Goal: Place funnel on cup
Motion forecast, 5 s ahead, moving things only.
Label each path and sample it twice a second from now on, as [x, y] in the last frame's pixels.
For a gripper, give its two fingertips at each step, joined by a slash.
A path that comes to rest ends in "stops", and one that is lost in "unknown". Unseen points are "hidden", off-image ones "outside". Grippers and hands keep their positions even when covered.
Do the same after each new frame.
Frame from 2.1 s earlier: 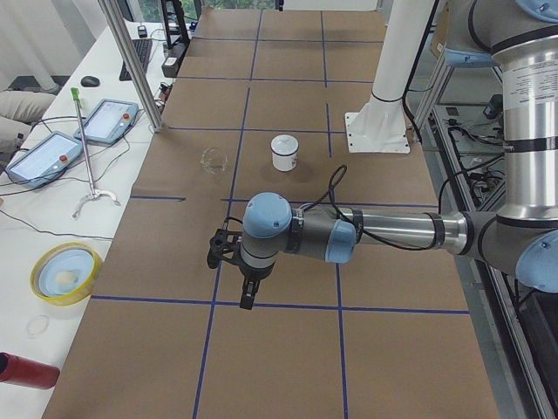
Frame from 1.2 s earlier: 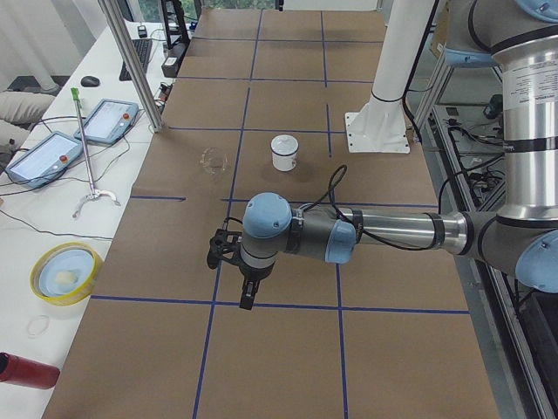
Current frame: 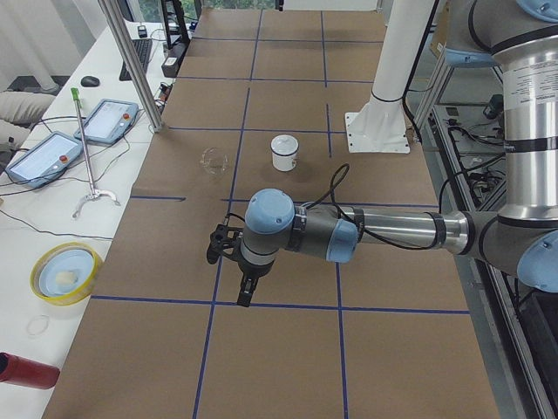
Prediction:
robot's left gripper: [244, 300]/[254, 269] [243, 259]/[248, 231] [251, 196]/[248, 174] [265, 154]/[258, 136] [278, 144]/[269, 128] [288, 147]/[278, 132] [295, 148]/[286, 135] [291, 148]/[282, 135] [288, 147]/[281, 137] [286, 143]/[283, 137] [278, 130]/[274, 124]

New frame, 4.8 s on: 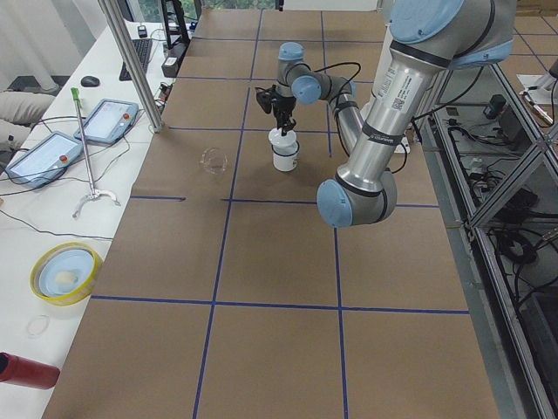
white round lid: [282, 136] [285, 152] [288, 168] [295, 176] [302, 184] stops
robot's left gripper: [283, 136]/[280, 130] [279, 137]/[275, 131] [290, 167]/[286, 161] [302, 182]/[298, 176] [307, 186]/[302, 181] [308, 187]/[302, 178] [309, 182]/[297, 167] [271, 168]/[257, 153] [239, 162]/[224, 145] [219, 160]/[204, 143] [219, 162]/[205, 145]

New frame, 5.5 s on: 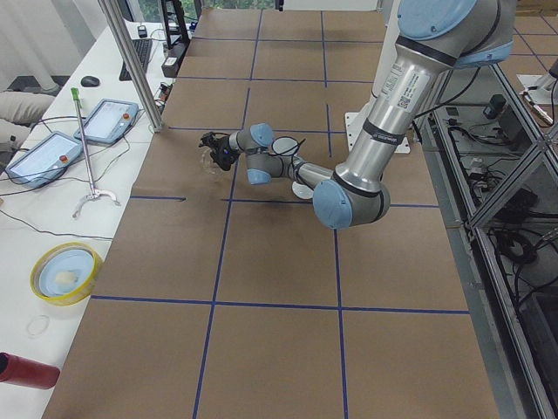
clear glass funnel: [214, 161] [214, 161] [214, 161] [215, 156] [221, 140] [226, 123] [245, 124] [268, 129] [289, 135] [288, 138] [286, 142]
robot's left gripper: [215, 161]/[201, 146] [210, 159]/[202, 150] [208, 159]/[202, 153] [207, 157]/[202, 152] [192, 137]/[192, 137] [206, 115]/[206, 114] [243, 111]/[243, 111] [266, 121]/[265, 121] [278, 131]/[277, 130] [278, 134]/[277, 134] [276, 137]/[276, 137]

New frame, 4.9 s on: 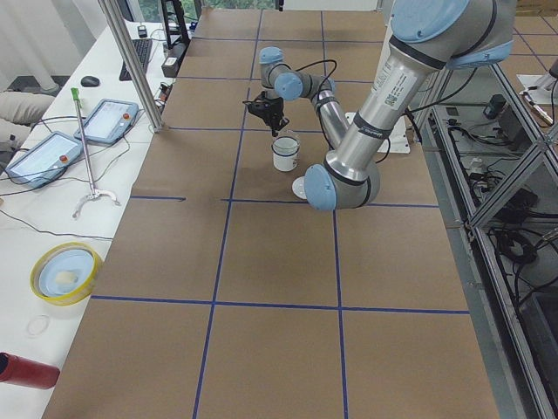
robot's left gripper: [276, 137]/[275, 137] [277, 137]/[276, 137] [277, 138]/[276, 138] [279, 139]/[274, 137] [279, 136]/[264, 125] [259, 155]/[253, 138] [235, 223]/[236, 200] [237, 309]/[245, 278] [229, 310]/[238, 277] [232, 304]/[241, 271] [227, 300]/[237, 268]

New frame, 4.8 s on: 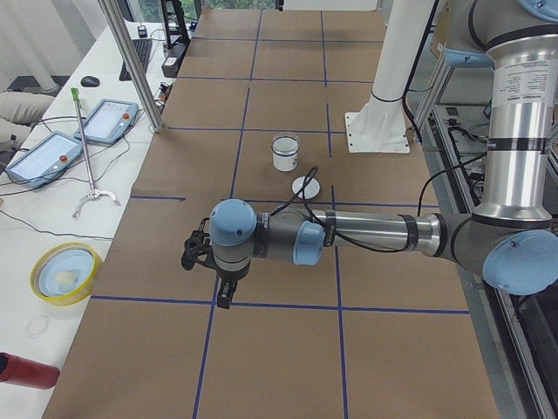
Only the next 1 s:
robot's left gripper: [228, 301]/[238, 269] [230, 305]/[240, 273] [237, 311]/[245, 278]

